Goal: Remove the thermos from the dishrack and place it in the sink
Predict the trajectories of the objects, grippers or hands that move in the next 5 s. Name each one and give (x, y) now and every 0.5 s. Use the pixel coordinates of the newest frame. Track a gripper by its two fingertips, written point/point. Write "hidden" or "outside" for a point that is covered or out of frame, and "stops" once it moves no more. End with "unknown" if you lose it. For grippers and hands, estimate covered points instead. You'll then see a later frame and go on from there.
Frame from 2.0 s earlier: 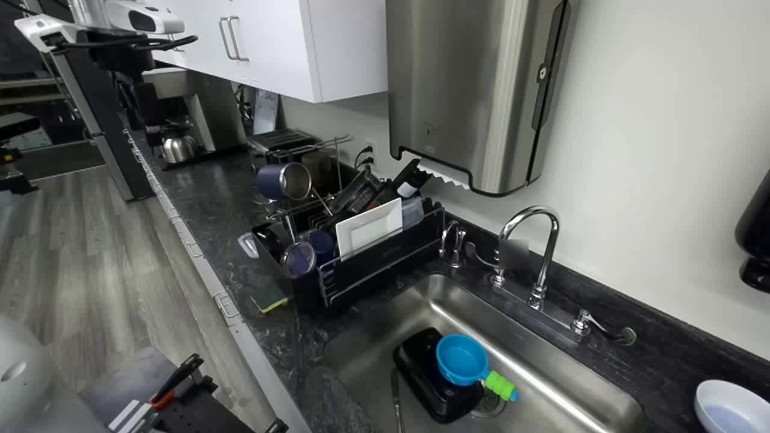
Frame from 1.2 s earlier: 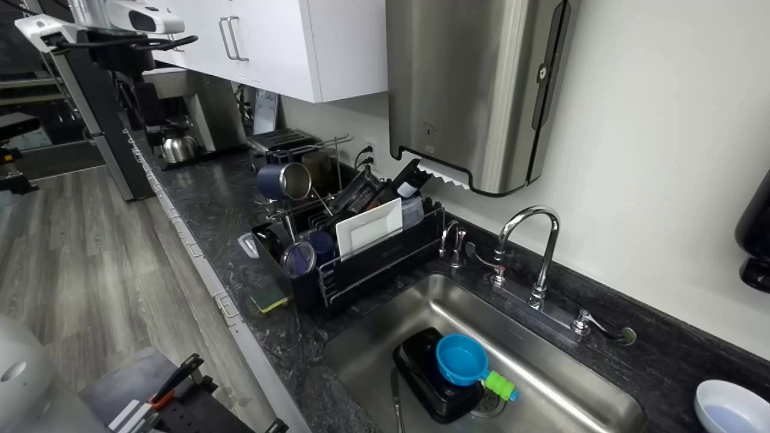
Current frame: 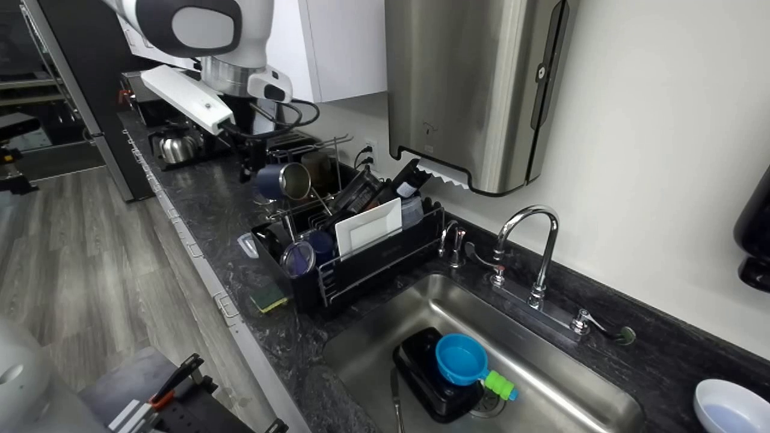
gripper: (246, 179)/(212, 156) (252, 183)/(219, 159) (273, 192)/(233, 171) (286, 184)/(243, 167) (291, 184)/(248, 167) (314, 196)/(272, 184) (307, 189)/(268, 179) (294, 188)/(256, 179) (303, 187)/(265, 180) (303, 187)/(265, 180) (296, 176)/(260, 174)

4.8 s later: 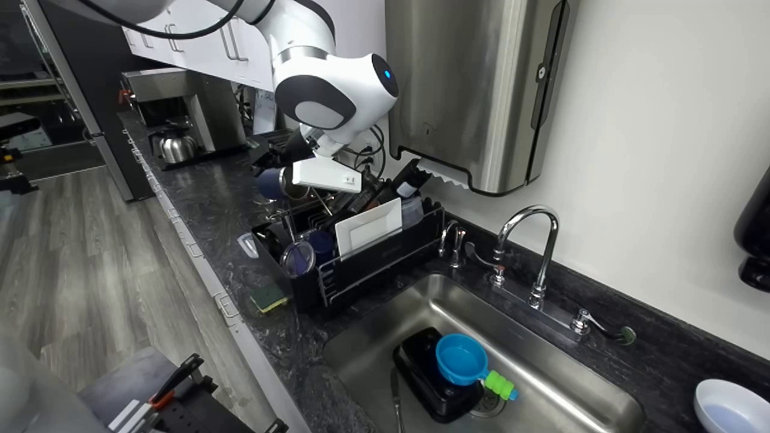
navy blue steel thermos: (283, 182) (283, 182) (283, 182) (283, 182) (283, 182) (283, 182) (283, 181) (275, 177) (264, 172) (251, 166) (253, 169)
gripper: (296, 181)/(259, 176) (298, 177)/(263, 180) (293, 180)/(259, 186) (292, 184)/(259, 192) (293, 183)/(261, 191) (290, 185)/(258, 193) (285, 186)/(261, 192) (275, 188)/(269, 190) (270, 188)/(268, 189) (246, 172)/(243, 173) (236, 174)/(233, 175)

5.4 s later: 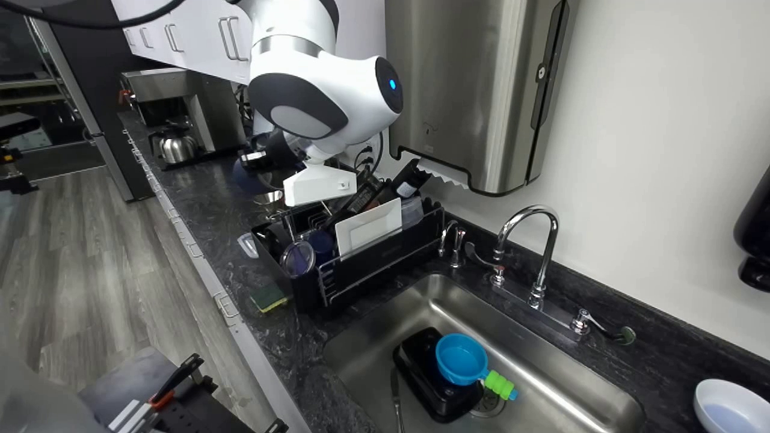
navy blue steel thermos: (257, 173) (291, 181) hidden hidden hidden hidden hidden hidden hidden hidden hidden
gripper: (255, 175)/(252, 175) (282, 176)/(279, 177) (324, 195)/(321, 196) (368, 220)/(364, 219) (411, 257)/(407, 257) (456, 295)/(452, 294) (482, 316)/(478, 315) (482, 315)/(478, 314) (508, 343)/(504, 342) (534, 404)/(530, 402) outside

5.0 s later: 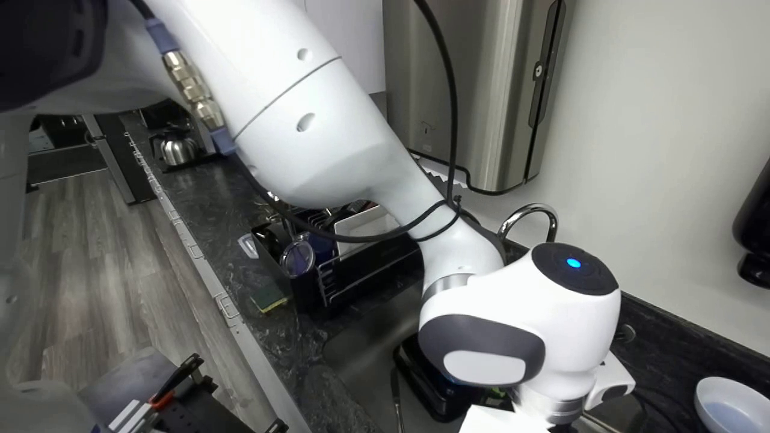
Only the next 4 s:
gripper: outside outside outside outside outside outside outside outside (519, 428)/(460, 408)

